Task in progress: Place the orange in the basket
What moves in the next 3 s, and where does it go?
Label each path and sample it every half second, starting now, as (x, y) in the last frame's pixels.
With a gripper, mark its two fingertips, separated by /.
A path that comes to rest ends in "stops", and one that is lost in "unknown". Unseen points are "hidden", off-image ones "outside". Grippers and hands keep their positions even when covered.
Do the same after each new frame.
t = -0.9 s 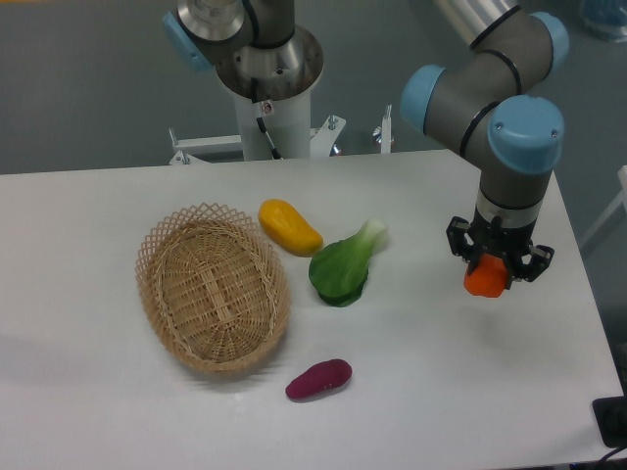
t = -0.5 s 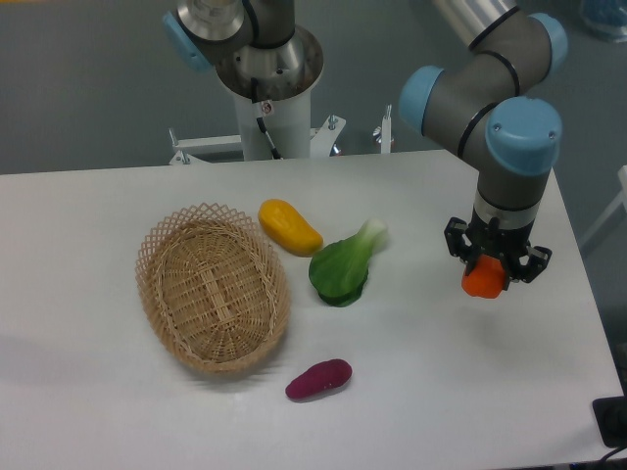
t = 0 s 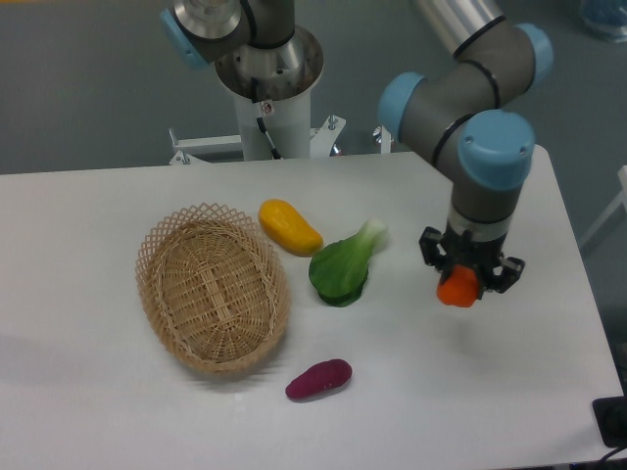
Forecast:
orange: (458, 286) (387, 305) (296, 316) (255, 313) (254, 308) stops
gripper: (484, 289)/(455, 278) (401, 312)/(375, 299) (317, 323)/(292, 309) (269, 322)/(246, 306) (267, 316)/(225, 288) (396, 301)/(342, 282) (483, 280)/(428, 258)

